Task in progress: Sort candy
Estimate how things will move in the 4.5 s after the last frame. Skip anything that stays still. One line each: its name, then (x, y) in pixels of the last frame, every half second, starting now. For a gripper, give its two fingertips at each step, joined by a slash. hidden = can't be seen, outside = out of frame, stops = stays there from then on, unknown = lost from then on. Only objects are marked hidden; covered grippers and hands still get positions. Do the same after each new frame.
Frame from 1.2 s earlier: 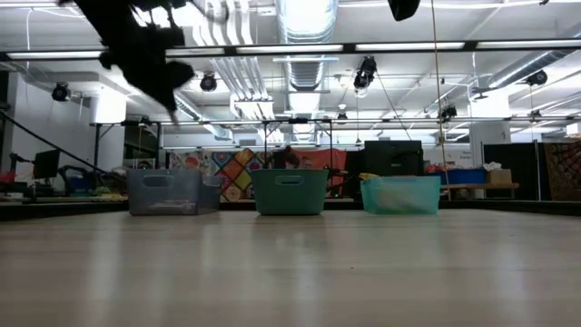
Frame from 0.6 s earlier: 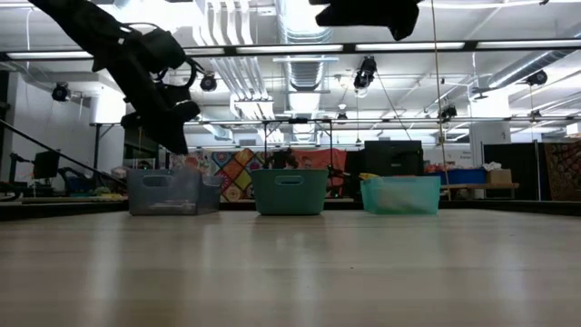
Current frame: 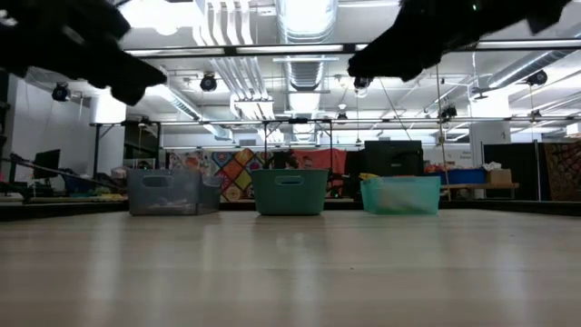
robot's left gripper: (169, 82)/(166, 79) (129, 49)/(129, 49) (139, 78)/(139, 78) (153, 103)/(153, 103) (154, 107)/(154, 107) stops
robot's right gripper: (349, 68)/(349, 74) (388, 79)/(386, 85) (431, 83)/(426, 89) (439, 74)/(434, 80) (439, 78)/(434, 87) (451, 89)/(444, 97) (477, 81)/(461, 89) (477, 91)/(461, 100) (477, 90)/(461, 99) (477, 86)/(460, 96)

